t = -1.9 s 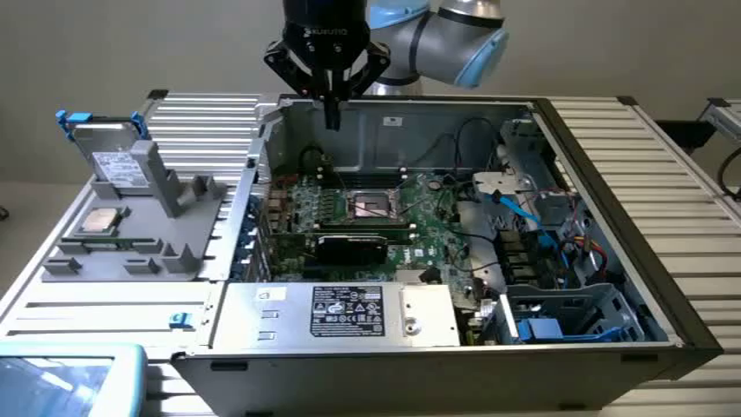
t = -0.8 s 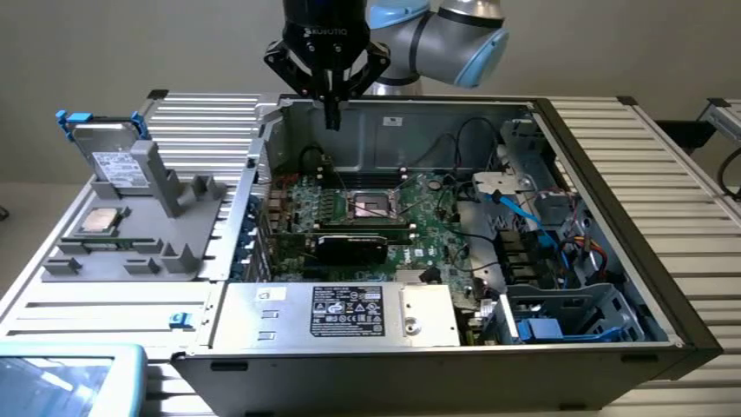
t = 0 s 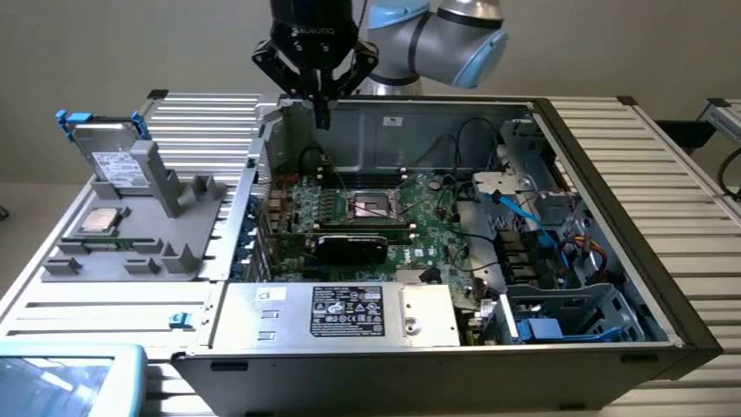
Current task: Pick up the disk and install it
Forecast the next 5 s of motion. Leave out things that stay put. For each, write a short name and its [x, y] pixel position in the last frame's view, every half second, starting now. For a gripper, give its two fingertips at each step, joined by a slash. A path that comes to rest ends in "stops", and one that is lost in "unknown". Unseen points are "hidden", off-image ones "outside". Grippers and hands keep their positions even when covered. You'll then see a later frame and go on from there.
gripper: [316, 128]/[315, 128] [299, 125]/[298, 125] [283, 121]/[282, 121] [268, 118]/[268, 118] [251, 114]/[250, 114] [233, 111]/[232, 111] [215, 108]/[215, 108] [199, 106]/[198, 106] [182, 103]/[182, 103] [166, 101]/[165, 101] [151, 98]/[150, 98]

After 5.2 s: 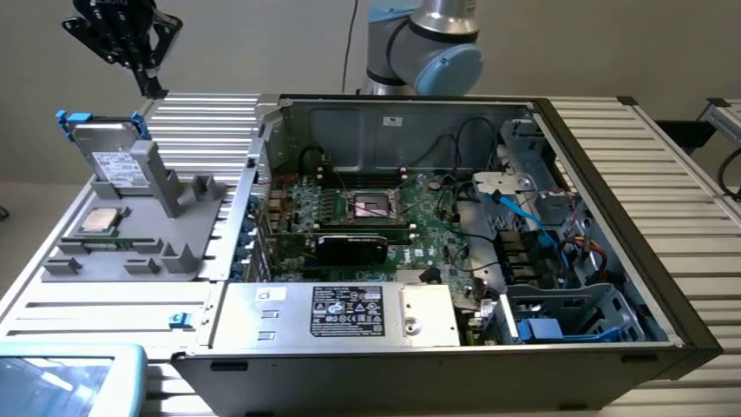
gripper: [145, 97]/[144, 97] [130, 95]/[130, 95] [115, 93]/[115, 93] [101, 91]/[101, 91] [88, 92]/[87, 92] [75, 96]/[75, 96] [71, 102]/[70, 102] [71, 103]/[70, 103] [70, 104]/[69, 104] [68, 109]/[68, 109] [72, 114]/[71, 114]

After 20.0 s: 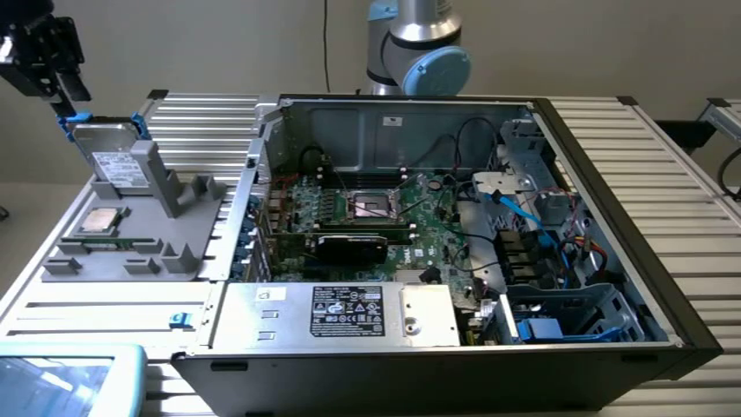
gripper: [66, 120]/[77, 107] [66, 123]/[78, 107] [68, 128]/[80, 113] [70, 132]/[82, 117] [72, 133]/[83, 118] [72, 137]/[83, 121] [75, 141]/[86, 126] [77, 144]/[88, 128] [78, 145]/[89, 130] stops

